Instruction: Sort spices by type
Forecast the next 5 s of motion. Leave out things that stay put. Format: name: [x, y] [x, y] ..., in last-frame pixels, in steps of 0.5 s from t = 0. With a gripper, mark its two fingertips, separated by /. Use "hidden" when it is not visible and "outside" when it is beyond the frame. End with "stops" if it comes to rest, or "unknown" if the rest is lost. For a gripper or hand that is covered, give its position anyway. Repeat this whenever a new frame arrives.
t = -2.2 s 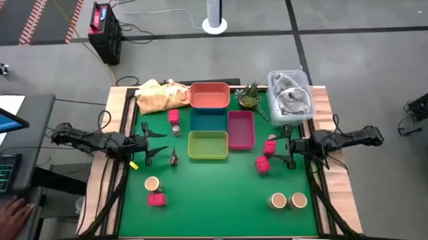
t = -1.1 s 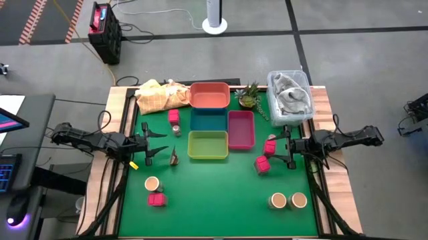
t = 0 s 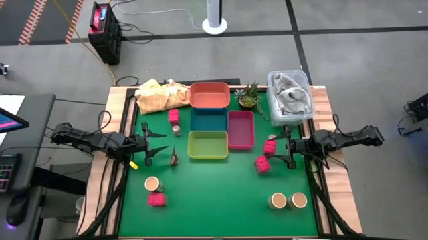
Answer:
robot's left gripper: [167, 138]/[168, 147] [167, 138]/[168, 146] [167, 138]/[168, 146] [167, 138]/[168, 145] [164, 131]/[165, 139] [157, 123]/[157, 131] [158, 121]/[160, 129] [156, 120]/[158, 127] [158, 123]/[159, 131] [159, 125]/[160, 134] [160, 130]/[161, 139]
robot's right gripper: [269, 156]/[268, 140] [269, 156]/[268, 140] [269, 156]/[268, 140] [269, 153]/[268, 137] [273, 148]/[270, 133] [272, 146]/[270, 133] [265, 143]/[269, 132] [266, 147]/[273, 136] [257, 164]/[267, 154] [257, 173]/[269, 162] [256, 171]/[270, 161]

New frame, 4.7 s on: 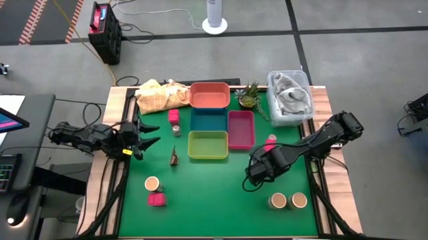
pink square spice container: hidden hidden hidden hidden [237, 141] [237, 124] [238, 122] stops
robot's right gripper: [256, 173]/[269, 162] [255, 172]/[269, 161] [253, 170]/[263, 162] [246, 170]/[252, 162] [236, 142]/[241, 133] [236, 126]/[238, 116] [239, 126]/[239, 116] [237, 122]/[240, 108] [249, 141]/[259, 130] [265, 151]/[281, 143] [265, 152]/[281, 147]

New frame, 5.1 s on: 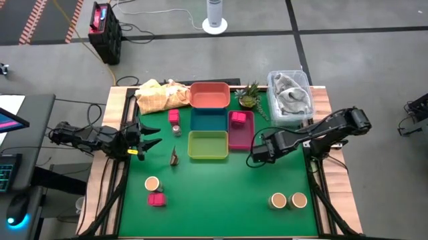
pink square spice container: hidden [269, 149] [269, 149] [266, 151] hidden [243, 136] [244, 136] [244, 133] [244, 130] stops
robot's left gripper: [161, 131]/[162, 139] [161, 131]/[162, 139] [161, 131]/[162, 139] [161, 131]/[162, 139] [160, 130]/[162, 138] [160, 129]/[162, 137] [160, 130]/[162, 137] [160, 131]/[162, 138] [165, 135]/[166, 143] [171, 156]/[169, 166] [165, 177]/[162, 188]
robot's right gripper: [262, 153]/[279, 148] [261, 148]/[277, 143] [263, 149]/[273, 145] [260, 154]/[268, 147] [249, 140]/[256, 131] [238, 128]/[240, 117] [235, 129]/[237, 118] [236, 130]/[239, 115] [225, 135]/[229, 119] [217, 156]/[222, 140] [197, 184]/[200, 166]

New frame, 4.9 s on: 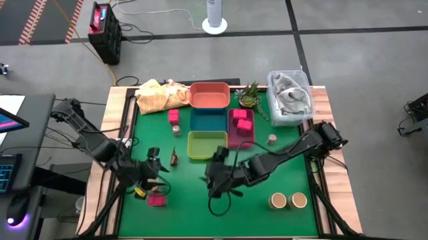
pink square spice container: [157, 199] [157, 199] [157, 199] [159, 199] [162, 199] [175, 192] [185, 186] stops
round spice jar with wooden lid: [154, 185] [154, 185] [154, 185] [154, 185] [155, 183] [160, 177] [160, 176] [160, 176] [160, 176] hidden [160, 176]
robot's left gripper: [169, 174]/[166, 185] [148, 201]/[143, 212] [137, 214]/[133, 225] [142, 208]/[139, 219] [155, 193]/[154, 203] [172, 186]/[172, 195] [178, 180]/[179, 190] [176, 182]/[176, 192] [183, 180]/[181, 191] [189, 181]/[184, 191] [189, 183]/[183, 192]
robot's right gripper: [200, 179]/[203, 161] [185, 192]/[188, 174] [180, 192]/[182, 174] [182, 192]/[184, 174] [187, 192]/[189, 175] [192, 199]/[194, 181] [191, 195]/[195, 179] [187, 193]/[191, 176] [202, 180]/[205, 163] [226, 168]/[231, 153] [228, 172]/[233, 157]

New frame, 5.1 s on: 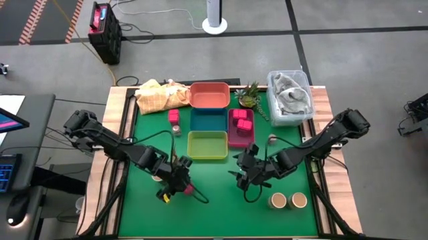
pink square spice container: [185, 187] [185, 185] [185, 183] [186, 182] hidden hidden [205, 170] [206, 169] [206, 169] [206, 169] [210, 166]
robot's left gripper: [189, 183]/[183, 192] [194, 174]/[189, 182] [193, 179]/[186, 192] [191, 180]/[180, 194] [194, 179]/[188, 188] [207, 163]/[205, 174] [208, 159]/[204, 173] [193, 155]/[192, 169] [182, 155]/[182, 170] stops
robot's right gripper: [228, 172]/[233, 157] [226, 172]/[231, 157] [226, 171]/[231, 156] [226, 171]/[231, 156] [226, 172]/[231, 156] [228, 170]/[233, 155] [228, 169]/[233, 153] [213, 176]/[216, 160] [200, 178]/[202, 159] [203, 178]/[205, 161] [206, 176]/[208, 162]

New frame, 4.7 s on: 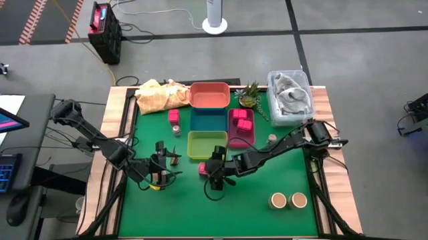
pink square spice container: [206, 169] [213, 163] [220, 158] [229, 149] [237, 138] [236, 135] [238, 133] stops
robot's left gripper: [182, 157]/[182, 171] [181, 156]/[182, 171] [181, 156]/[182, 170] [181, 156]/[182, 170] [182, 153]/[183, 167] [181, 153]/[183, 167] [181, 153]/[182, 167] [176, 129]/[179, 141] [166, 109]/[174, 115] [168, 114]/[179, 119] [171, 113]/[182, 119]
robot's right gripper: [205, 177]/[206, 162] [208, 174]/[209, 163] [214, 169]/[215, 159] [238, 147]/[242, 138] [240, 140]/[244, 131] [240, 138]/[243, 130] [240, 139]/[246, 128] [236, 135]/[242, 123] [228, 128]/[235, 115] [225, 134]/[232, 120] [225, 137]/[231, 123]

